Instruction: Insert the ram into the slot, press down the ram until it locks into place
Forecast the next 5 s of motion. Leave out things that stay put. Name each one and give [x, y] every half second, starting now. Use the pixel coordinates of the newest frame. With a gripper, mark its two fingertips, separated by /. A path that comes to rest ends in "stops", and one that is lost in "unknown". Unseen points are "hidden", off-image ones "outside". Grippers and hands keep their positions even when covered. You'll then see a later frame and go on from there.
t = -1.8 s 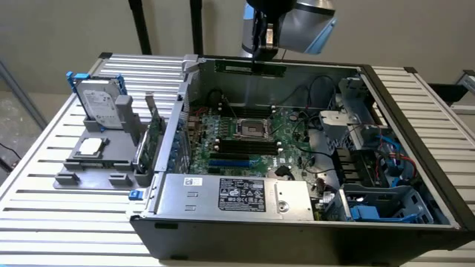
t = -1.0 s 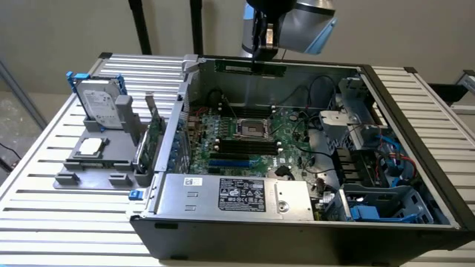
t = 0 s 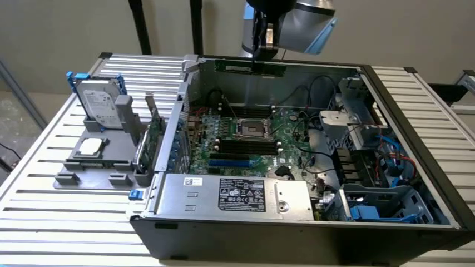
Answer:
green RAM stick: [250, 69] [250, 72] [249, 75] [249, 78] [248, 81] [248, 85] [248, 88] [249, 92] [250, 94] [250, 97] [250, 100]
gripper: [256, 67]/[256, 69] [256, 69]/[256, 71] [256, 73]/[256, 74] [255, 77]/[255, 78] [254, 81]/[255, 82] [254, 84]/[254, 86] [254, 88]/[254, 90] [254, 91]/[255, 92] [256, 93]/[256, 95] [256, 97]/[257, 98] [256, 100]/[256, 101]

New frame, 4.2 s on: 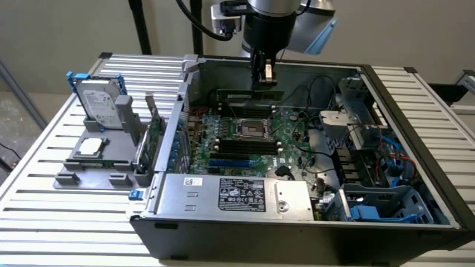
green RAM stick: [250, 96] [250, 99] [250, 102] [250, 105] [251, 107] [252, 110] [253, 112] [255, 115] [254, 118] [254, 122] [254, 125]
gripper: [256, 95]/[256, 96] [256, 98]/[257, 99] [256, 101]/[256, 102] [256, 104]/[256, 105] [257, 107]/[257, 108] [258, 110]/[258, 111] [259, 112]/[259, 113] [260, 115]/[260, 116] [260, 119]/[260, 120] [259, 123]/[260, 124] [259, 125]/[259, 126]

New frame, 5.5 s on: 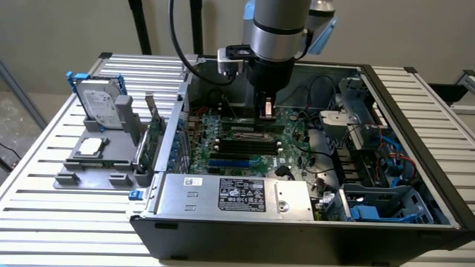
green RAM stick: [253, 128] [252, 131] [251, 134] [250, 136] [249, 139] stops
gripper: [258, 127]/[258, 129] [257, 130]/[257, 131] [256, 133]/[256, 134] [255, 136]/[255, 137] [255, 138]/[255, 140] stops

